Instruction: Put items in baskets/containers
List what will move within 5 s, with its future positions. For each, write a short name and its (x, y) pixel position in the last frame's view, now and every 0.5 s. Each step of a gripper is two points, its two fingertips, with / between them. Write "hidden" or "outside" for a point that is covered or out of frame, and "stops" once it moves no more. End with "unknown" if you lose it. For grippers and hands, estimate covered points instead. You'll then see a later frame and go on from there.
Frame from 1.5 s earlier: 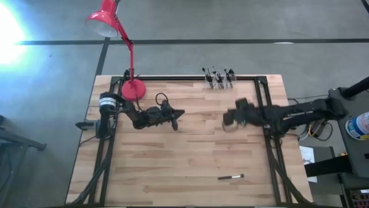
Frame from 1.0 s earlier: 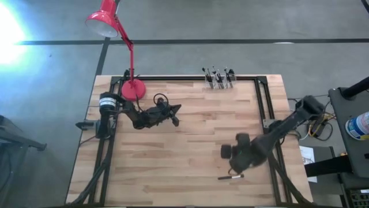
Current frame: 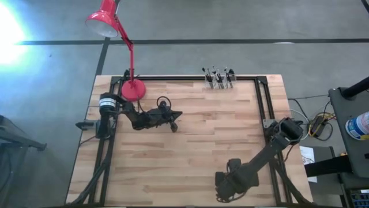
black and silver makeup brush: hidden hidden hidden (222, 165) (205, 144) (200, 138) (199, 136) (192, 120) (195, 113) (205, 100) (215, 88)
robot's left gripper: (183, 113)/(183, 113) (183, 118)/(183, 118) (184, 118)/(184, 118) (186, 138)/(186, 138) (193, 144)/(192, 148) (198, 140)/(198, 143) (196, 140)/(196, 141) (193, 126)/(193, 127) (197, 118)/(197, 119) (198, 115)/(198, 116) (196, 113)/(197, 115)
robot's right gripper: (233, 181)/(241, 181) (242, 182)/(247, 176) (243, 180)/(245, 174) (238, 161)/(238, 160) (219, 132)/(219, 132) (210, 129)/(210, 129) (208, 128)/(208, 128) (207, 120)/(208, 116) (199, 114)/(200, 106) (191, 110)/(192, 105) (193, 107)/(193, 106)

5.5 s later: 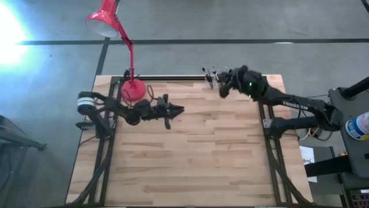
robot's left gripper: (185, 108)/(185, 109) (167, 101)/(167, 101) (162, 100)/(162, 100) (160, 99)/(160, 99) (155, 99)/(155, 99) (153, 101)/(153, 101) (150, 103)/(150, 103) (146, 106)/(146, 106) stops
robot's right gripper: (219, 76)/(220, 75) (229, 70)/(229, 69) (228, 70)/(228, 70) (227, 71)/(229, 70) (228, 71)/(230, 70) (229, 83)/(229, 83) (239, 95)/(239, 95) (241, 98)/(241, 98) (239, 99)/(239, 99) stops

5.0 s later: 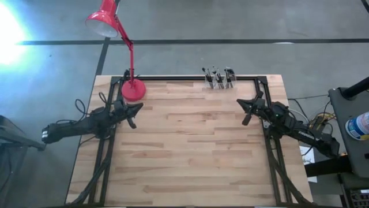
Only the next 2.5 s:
robot's right gripper: (237, 100)/(237, 100) (234, 105)/(234, 105) (230, 114)/(230, 114) stops

